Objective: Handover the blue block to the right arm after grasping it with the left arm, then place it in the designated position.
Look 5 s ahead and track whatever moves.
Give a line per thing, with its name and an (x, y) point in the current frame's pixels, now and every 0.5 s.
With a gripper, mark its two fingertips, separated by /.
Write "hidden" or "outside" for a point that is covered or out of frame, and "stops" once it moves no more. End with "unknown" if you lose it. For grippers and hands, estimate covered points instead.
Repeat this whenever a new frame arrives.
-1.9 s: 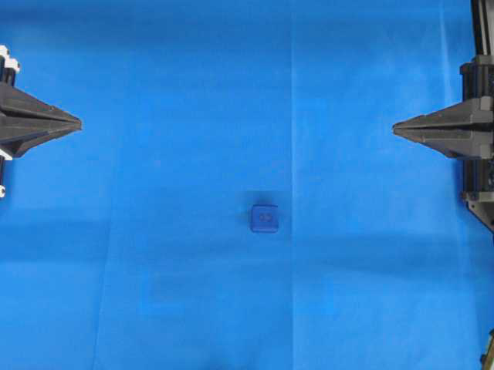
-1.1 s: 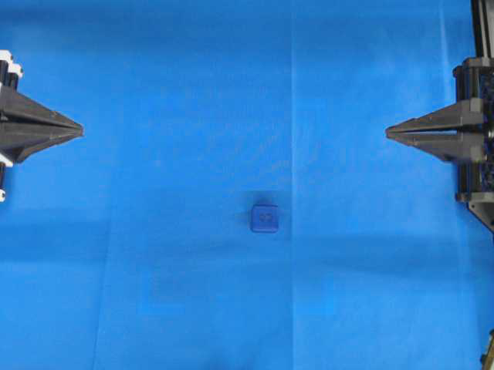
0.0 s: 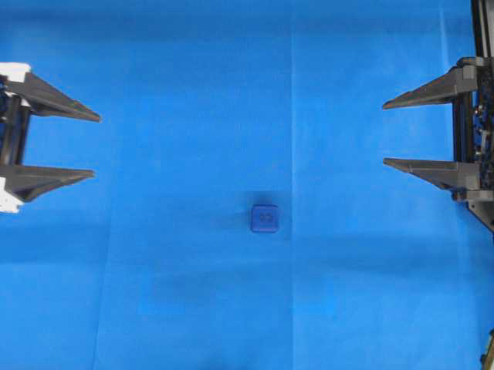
robot's left gripper: (102, 112)/(89, 181) (191, 139)/(181, 206) (285, 161)/(277, 230) (305, 164)/(299, 232) (294, 177)/(290, 240) (278, 179)/(275, 239) (279, 178)/(275, 238) (279, 178)/(275, 238) (279, 178)/(275, 238) (277, 183)/(274, 240) (271, 193)/(271, 245)

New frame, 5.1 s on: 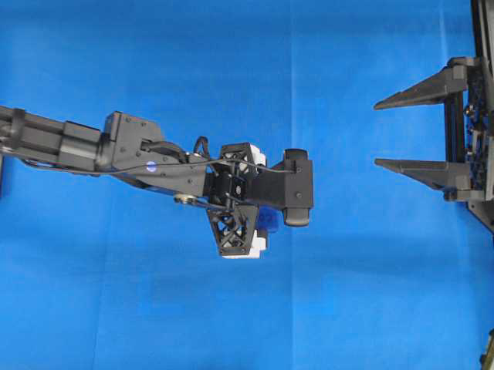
blue block: (265, 219) (265, 219) (265, 218) (264, 215) (262, 212) (261, 202) (260, 193) (259, 183) (258, 177) stops
robot's left gripper: (271, 194)/(272, 245) (272, 199)/(273, 248) (272, 205)/(272, 242) (272, 210)/(272, 236) (269, 209)/(270, 236) (271, 199)/(271, 229) (271, 187)/(271, 220) (268, 171)/(268, 206) stops

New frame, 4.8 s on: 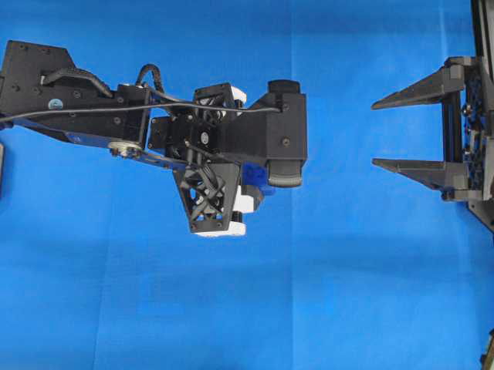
blue block: (258, 177) (252, 175) (232, 161) (212, 146) stops
robot's left gripper: (267, 169)/(267, 204) (262, 167)/(261, 202) (248, 138)/(247, 174) (225, 134)/(223, 170) stops
robot's right gripper: (380, 169)/(375, 100) (380, 169)/(375, 100) (380, 168)/(375, 99) (380, 168)/(375, 99) (379, 170)/(374, 99) (378, 183)/(378, 117) (373, 177)/(378, 136) (371, 177)/(376, 141) (371, 177)/(376, 142) (369, 177)/(373, 143) (335, 178)/(332, 144)

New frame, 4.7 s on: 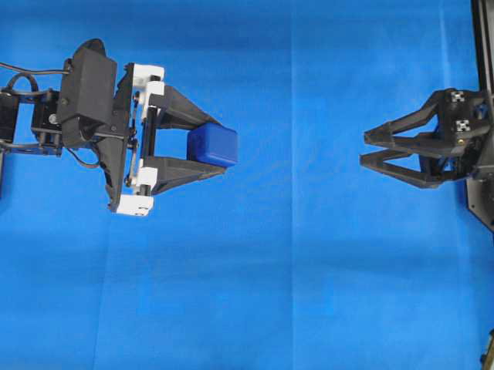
blue block: (212, 145) (212, 144) (211, 144) (211, 143) (212, 140) (212, 140) (240, 139) (275, 139) (311, 139) (313, 143) (319, 140)
robot's left gripper: (225, 133)/(223, 169) (225, 132)/(223, 168) (224, 133)/(222, 169) (223, 133)/(221, 169) (223, 131)/(221, 167) (223, 131)/(221, 167) (221, 115)/(217, 183) (202, 112)/(197, 180) (198, 111)/(193, 180) stops
robot's right gripper: (365, 177)/(368, 142) (302, 176)/(295, 145) (228, 172)/(208, 141) (206, 170)/(184, 140) (208, 153)/(194, 136) (208, 153)/(194, 135) (209, 152)/(196, 135) (270, 153)/(260, 135) (303, 152)/(295, 134) (303, 159)/(296, 131) (308, 165)/(304, 125)

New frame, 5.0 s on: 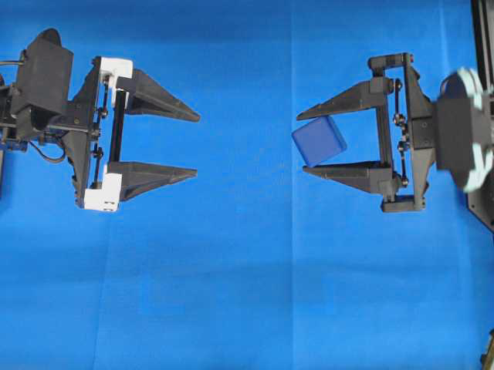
blue block: (319, 140) (320, 140) (321, 139) (322, 139) (330, 148) (337, 157) (337, 169) (301, 193) (275, 201) (262, 205) (250, 208)
robot's right gripper: (307, 165)/(304, 125) (309, 164)/(306, 124) (309, 164)/(306, 124) (309, 163)/(307, 124) (318, 175)/(316, 138) (335, 185)/(334, 150) (324, 193)/(321, 157) (287, 218)/(284, 187) (263, 225)/(262, 197) (250, 228)/(249, 202) (244, 230)/(244, 204)

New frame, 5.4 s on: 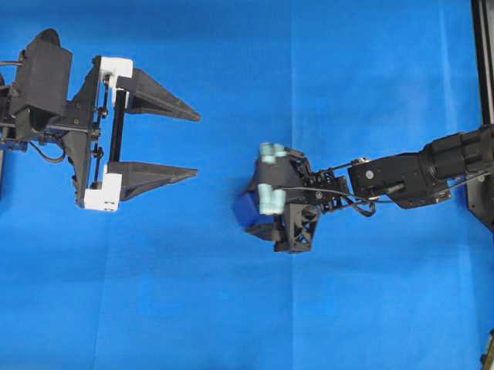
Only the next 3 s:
blue block: (249, 209) (261, 208) stops
robot's right gripper: (244, 237)/(245, 198) (244, 241)/(246, 199) (255, 232)/(256, 184) (287, 205)/(287, 150) (313, 185)/(314, 126) (324, 169)/(322, 107) (335, 173)/(329, 111)

